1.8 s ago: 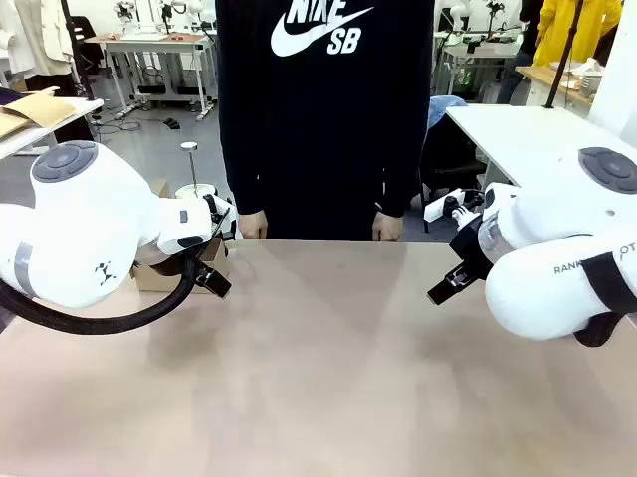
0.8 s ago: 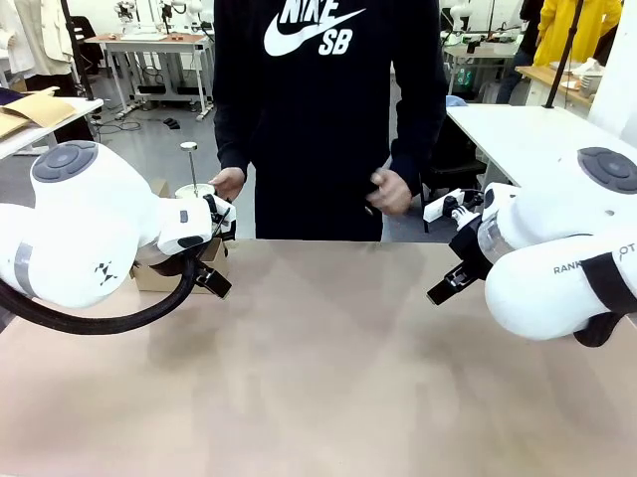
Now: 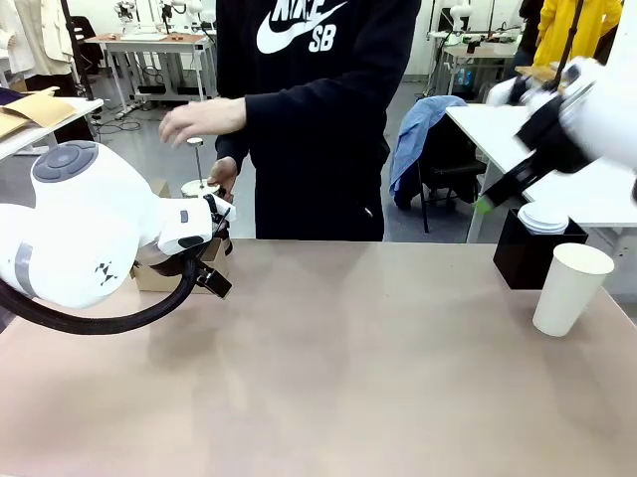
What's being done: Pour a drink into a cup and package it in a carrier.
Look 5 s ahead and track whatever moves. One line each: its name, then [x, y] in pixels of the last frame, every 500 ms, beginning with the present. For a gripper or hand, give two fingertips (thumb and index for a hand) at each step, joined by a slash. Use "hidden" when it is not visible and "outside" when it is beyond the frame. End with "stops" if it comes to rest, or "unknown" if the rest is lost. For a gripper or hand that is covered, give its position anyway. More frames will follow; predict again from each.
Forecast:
glass French press: [206, 216] [205, 217] [205, 217] [205, 217] [205, 217] [205, 217] [205, 217] [205, 217] [205, 217] [207, 194] [196, 159]
hand on the left: [208, 182]/[216, 194] [206, 182]/[215, 194] [206, 182]/[215, 194] [206, 182]/[215, 194] [206, 182]/[215, 194] [206, 183]/[215, 195] [206, 184]/[216, 196] [207, 185]/[216, 196] [208, 185]/[218, 196] [206, 167]/[215, 180] outside
hand on the right: [179, 115]/[160, 127] [171, 140]/[151, 158] [172, 145]/[149, 167] [175, 152]/[150, 174] [176, 156]/[152, 176] [181, 161]/[161, 179] [185, 163]/[166, 183] [185, 164]/[168, 186] [185, 167]/[168, 187] [188, 146]/[172, 167] [180, 107]/[162, 126]
robot's right gripper: [511, 188]/[478, 207] outside/[635, 195] outside outside outside [605, 276]/[611, 302] [605, 278]/[612, 304] [597, 279]/[608, 304] [592, 275]/[603, 300] [576, 274]/[585, 299] [552, 281]/[561, 305]

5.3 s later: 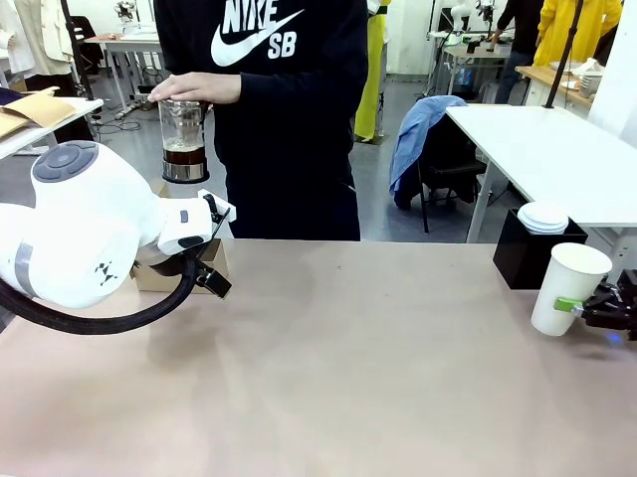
glass French press: [184, 138] [186, 149] [205, 145] [225, 145] [241, 146] [267, 145] [307, 147] [341, 157] [357, 166] [362, 164] [366, 162]
white paper cup: [568, 289] [566, 287] [575, 269] [522, 220] [443, 193] [406, 207] [397, 219] stops
hand on the left: outside outside outside outside outside [256, 104]/[250, 120] [296, 107]/[292, 125] [341, 121]/[333, 136] [371, 131]/[361, 144] [383, 132]/[374, 142] [389, 128]/[383, 140]
hand on the right: [169, 83]/[149, 98] [167, 93]/[147, 109] [194, 90]/[175, 101] [220, 87]/[201, 96] [239, 87]/[221, 94] [271, 87]/[255, 91] [311, 90]/[310, 92] [341, 106]/[365, 116] [367, 122]/[399, 144] [375, 124]/[410, 161] [381, 125]/[415, 166]
robot's right gripper: [546, 282]/[554, 303] [546, 283]/[553, 302] [555, 266]/[557, 285] [512, 209]/[505, 219] [424, 185]/[412, 191] [395, 207]/[382, 214] [390, 216]/[377, 225] stops

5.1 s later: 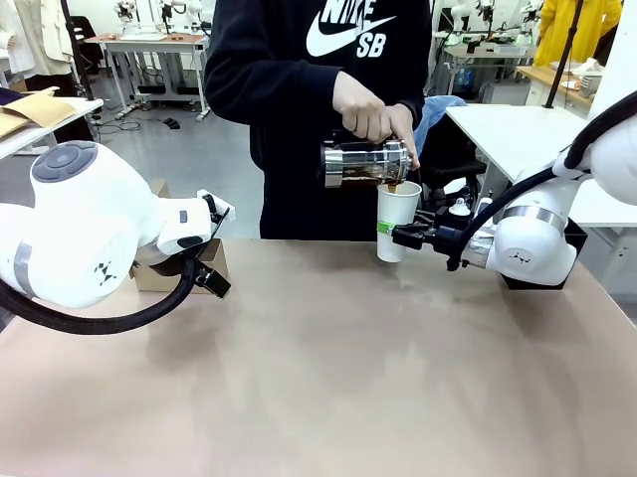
glass French press: [366, 162] [371, 160] [367, 162] [358, 176] [280, 195] [217, 212] [192, 220] stops
hand on the left: [390, 127]/[384, 139] [396, 125]/[390, 137] [392, 129]/[385, 140] [350, 140]/[348, 156] [271, 153]/[263, 171] [216, 170]/[206, 185] [197, 184]/[189, 198] [212, 207]/[206, 219] [248, 235]/[241, 242] [288, 236]/[281, 242] [325, 228]/[322, 235]
hand on the right: [382, 125]/[416, 166] [386, 127]/[420, 168] [382, 126]/[418, 166] [347, 125]/[382, 139] [276, 140]/[278, 151] [217, 154]/[204, 169] [233, 167]/[225, 184] [332, 188]/[333, 203] [419, 205]/[428, 219] [509, 202]/[523, 219] [500, 175]/[521, 191]

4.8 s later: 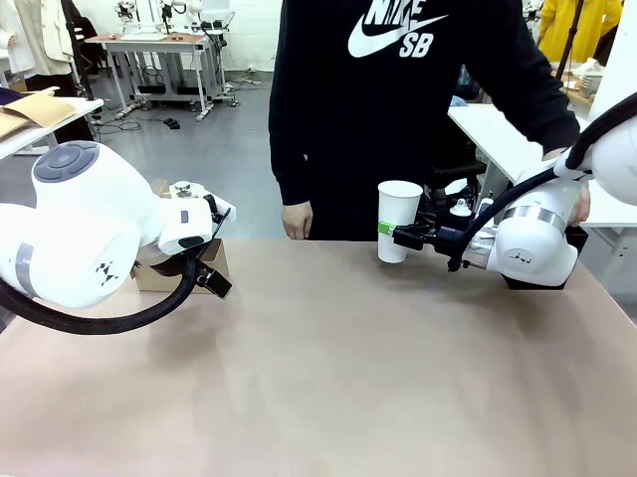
glass French press: [193, 220] [193, 220] [193, 220] [193, 220] [193, 220] [193, 220] [193, 220] [193, 220] [193, 220] [194, 218] [226, 207]
white paper cup: [397, 221] [397, 221] [396, 223] [396, 223] [395, 223] [395, 223] [396, 223] [396, 223] [396, 223] [397, 215] [406, 180]
white plastic lid: hidden [446, 147] [399, 175] [397, 186] [398, 191] [400, 191] [400, 190] [400, 190] [400, 190] [401, 181] [410, 140]
hand on the left: [308, 236]/[301, 240] [351, 218]/[354, 229] [371, 229]/[377, 251] [377, 214]/[383, 250] [380, 210]/[384, 247] [379, 208]/[382, 244] [262, 200]/[257, 213] [231, 215]/[233, 223] [207, 201]/[198, 207] [200, 189]/[188, 194] [231, 172]/[222, 180]
hand on the right: [548, 197]/[565, 216] [428, 143]/[454, 155] [380, 171]/[400, 178] [369, 176]/[393, 191] [372, 184]/[389, 200] [373, 180]/[389, 197] [405, 203]/[414, 216] outside [377, 214]/[382, 229] outside [391, 231]/[389, 238]
robot's right gripper: [390, 217]/[378, 226] [390, 217]/[378, 226] [390, 218]/[377, 226] [390, 218]/[377, 227] [391, 219]/[378, 228] [391, 218]/[378, 227] [391, 218]/[378, 227] [391, 218]/[378, 227] [391, 218]/[378, 227] [391, 218]/[378, 227] [397, 174]/[385, 187]

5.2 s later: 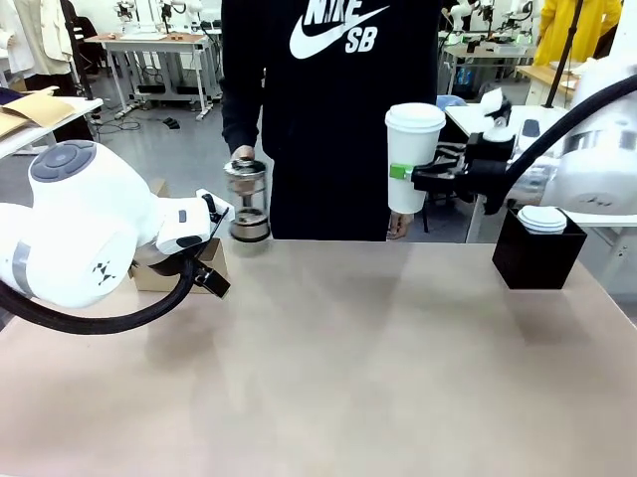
glass French press: [247, 200] [347, 187] [436, 179] [463, 145] [472, 120] [484, 107] [507, 103] hidden hidden hidden hidden
white paper cup: [412, 160] [426, 140] stops
white plastic lid: [415, 116] [432, 90] stops
hand on the left: [248, 161]/[240, 171] [332, 157]/[333, 174] [413, 152]/[416, 168] outside outside [482, 98]/[479, 109] [501, 95]/[499, 105] [520, 93]/[518, 103] outside outside outside
hand on the right: [391, 231]/[389, 238] [402, 210]/[403, 220] outside outside outside outside outside outside outside outside outside
robot's left gripper: [228, 296]/[196, 273] [228, 296]/[196, 273] [228, 296]/[196, 273] [228, 296]/[196, 273] [229, 290]/[196, 267] [213, 231]/[171, 210] [186, 179]/[136, 166] [185, 196]/[137, 189] [184, 206]/[150, 203] [175, 204]/[166, 203] [169, 204]/[168, 204]
robot's right gripper: [401, 154]/[390, 168] [413, 134]/[403, 149] stops

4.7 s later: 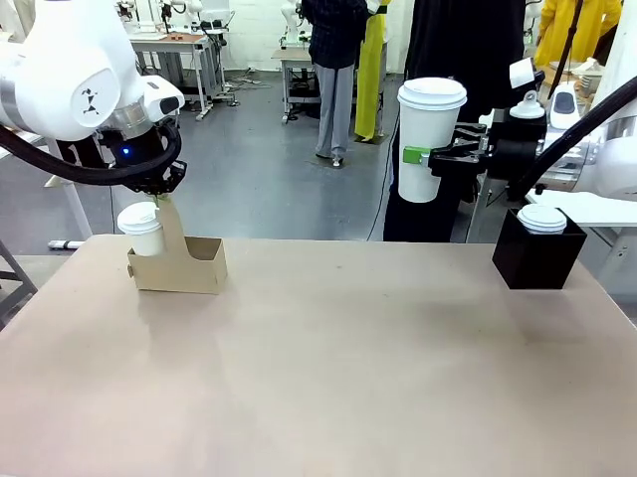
white paper cup: [426, 142] [426, 142] [426, 142] [426, 142] [426, 142] [426, 142] [426, 142] [426, 142] [426, 143] [400, 177] [398, 199]
white plastic lid: [432, 92] [432, 92] [432, 92] [432, 92] [432, 92] [432, 92] [432, 92] [432, 92] [432, 93] [404, 130] [402, 154]
brown cardboard cup carrier: [178, 252] [178, 252] [188, 219] [252, 247] [290, 279] [305, 305] [310, 316] stops
white paper cup with lid: [148, 242] [148, 242] [153, 207] [216, 232] [257, 262] [274, 288] [280, 299] stops
robot's left gripper: [170, 204]/[168, 204] [169, 204]/[169, 204] [174, 168]/[173, 168] [242, 180]/[241, 180] [293, 222]/[292, 222] [312, 254]/[311, 254] [319, 265]/[318, 265] [324, 263]/[310, 262] [337, 251]/[288, 248] [320, 216]/[268, 207] [263, 228]/[219, 208]
robot's right gripper: [413, 136]/[404, 151] [413, 136]/[404, 151] [413, 135]/[403, 151] [413, 136]/[403, 151] [413, 136]/[403, 151] [413, 136]/[403, 151] [413, 136]/[403, 151] [413, 136]/[403, 151] [413, 137]/[403, 152] [384, 170]/[384, 185] [378, 194]/[388, 211]

